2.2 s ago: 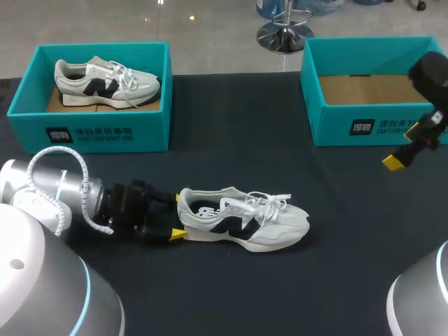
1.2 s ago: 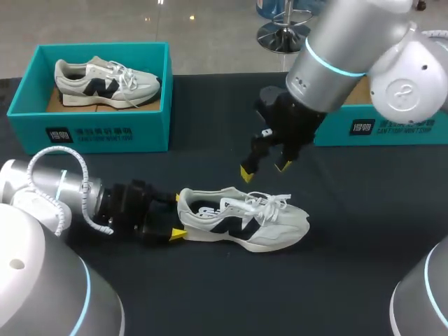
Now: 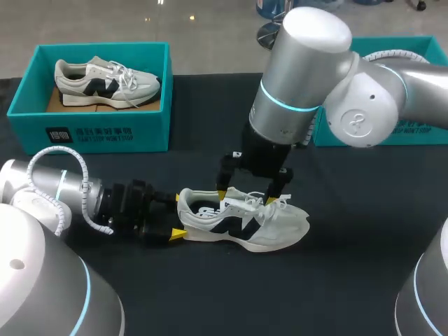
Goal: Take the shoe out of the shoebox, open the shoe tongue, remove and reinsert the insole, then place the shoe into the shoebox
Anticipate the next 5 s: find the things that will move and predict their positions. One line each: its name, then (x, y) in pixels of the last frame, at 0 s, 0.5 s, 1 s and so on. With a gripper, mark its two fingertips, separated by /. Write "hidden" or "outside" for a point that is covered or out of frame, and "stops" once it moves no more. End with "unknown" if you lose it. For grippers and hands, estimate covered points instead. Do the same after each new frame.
right gripper: (221, 200)/(266, 205) (219, 198)/(263, 206) (214, 197)/(257, 208) (207, 201)/(250, 207) (207, 210)/(250, 211) (211, 214)/(253, 211) (223, 213)/(252, 209) (241, 207)/(250, 206) (250, 204)/(262, 202) (248, 199)/(272, 196) (242, 199)/(265, 198)

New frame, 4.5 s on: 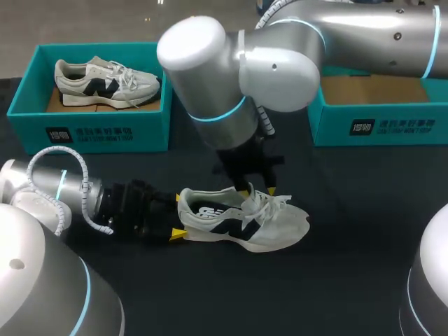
right gripper: (248, 199)/(272, 196) (242, 199)/(265, 198) (252, 198)/(262, 198) (276, 201)/(282, 202) (280, 201)/(295, 206) (259, 196)/(288, 199) (234, 189)/(277, 190) (223, 202)/(262, 183) (223, 205)/(244, 172) (207, 213)/(217, 181) (207, 218)/(228, 186)

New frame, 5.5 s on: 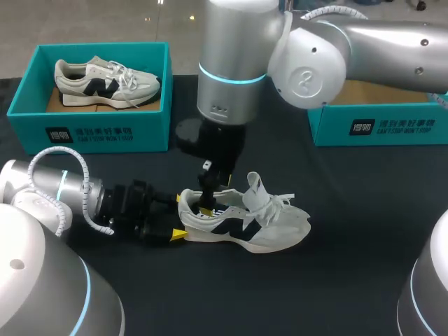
right gripper: (206, 217)/(228, 186) (214, 209)/(226, 192) (223, 205)/(229, 195) (230, 203)/(234, 196) (233, 205)/(235, 199) (230, 209)/(233, 202) (223, 214)/(228, 206) (219, 219)/(224, 210) (221, 218)/(225, 211) (219, 217)/(223, 211) (221, 210)/(224, 206)

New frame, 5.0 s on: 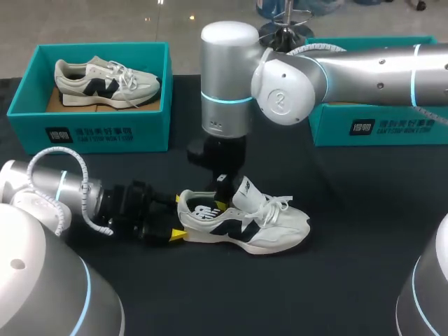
black insole: (242, 221) (239, 211) (228, 203) (209, 195) (209, 196) (209, 197) (207, 197) (202, 176) (196, 151) (203, 124) (205, 119)
right gripper: (221, 210)/(224, 206) (230, 192)/(232, 188) (220, 182)/(224, 178) (199, 172)/(203, 169) (199, 180)/(214, 169) (193, 193)/(214, 178) (194, 189)/(205, 181) (189, 165)/(197, 161) (184, 137)/(188, 135) (192, 110)/(195, 109) (195, 105)/(198, 104)

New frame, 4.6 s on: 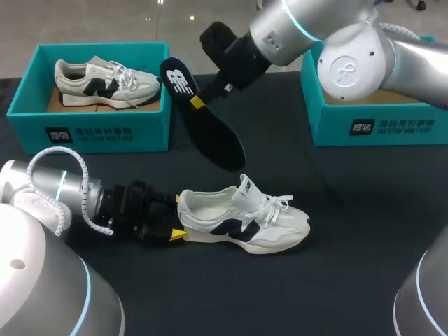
black insole: (204, 118) (205, 119) (196, 112) (201, 102) (195, 98) (183, 96) (196, 95) stops
left gripper: (188, 234)/(188, 200) (188, 234)/(188, 200) (188, 234)/(188, 200) (188, 234)/(188, 200) (188, 234)/(188, 200) (188, 234)/(188, 200) (188, 234)/(188, 200) (188, 234)/(188, 200) (182, 234)/(183, 197) (163, 228)/(174, 192) (155, 221)/(169, 186)
right gripper: (195, 105)/(197, 104) (195, 105)/(198, 104) (190, 92)/(194, 91) (197, 79)/(200, 79) (193, 72)/(196, 72) (183, 67)/(187, 68) (192, 68)/(195, 68) (193, 64)/(196, 64) stops

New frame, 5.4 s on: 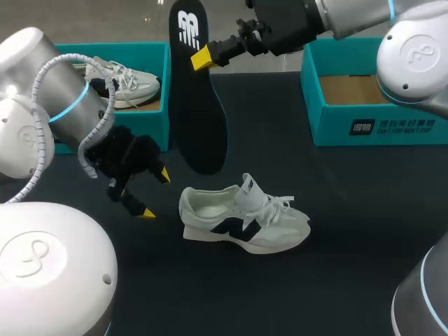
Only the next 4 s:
black insole: (197, 92) (205, 80) (225, 72) stops
left gripper: (155, 217)/(170, 183) (158, 217)/(171, 183) (158, 217)/(171, 183) (165, 214)/(179, 180) (185, 208)/(199, 173) (203, 206)/(215, 175) (212, 211)/(225, 187) (218, 202)/(222, 195) (220, 195)/(224, 190)
right gripper: (193, 64)/(196, 64) (202, 52)/(206, 54) (223, 42)/(226, 43) stops

